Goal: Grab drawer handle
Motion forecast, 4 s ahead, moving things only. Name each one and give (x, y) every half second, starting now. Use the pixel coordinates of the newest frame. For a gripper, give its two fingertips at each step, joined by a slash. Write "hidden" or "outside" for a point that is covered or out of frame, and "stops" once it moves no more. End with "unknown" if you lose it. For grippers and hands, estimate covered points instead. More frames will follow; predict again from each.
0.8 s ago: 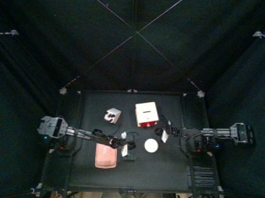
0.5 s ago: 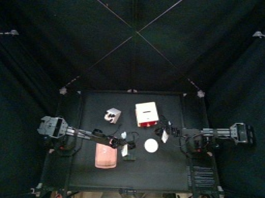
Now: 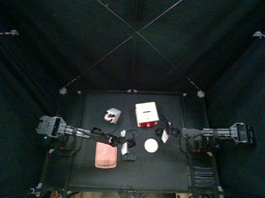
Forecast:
left gripper: (123, 154)/(123, 137) (126, 141)/(123, 133) (127, 133)/(124, 130) (127, 131)/(124, 129) (129, 129)/(126, 126) (132, 125)/(128, 120) (135, 121)/(130, 115) (137, 119)/(132, 112) (137, 119)/(132, 112)
right gripper: (164, 142)/(167, 130) (163, 138)/(167, 129) (162, 135)/(167, 128) (161, 132)/(166, 127) (158, 131)/(164, 127) (153, 132)/(161, 127) (149, 134)/(158, 128) (145, 134)/(155, 127) (144, 133)/(153, 127)

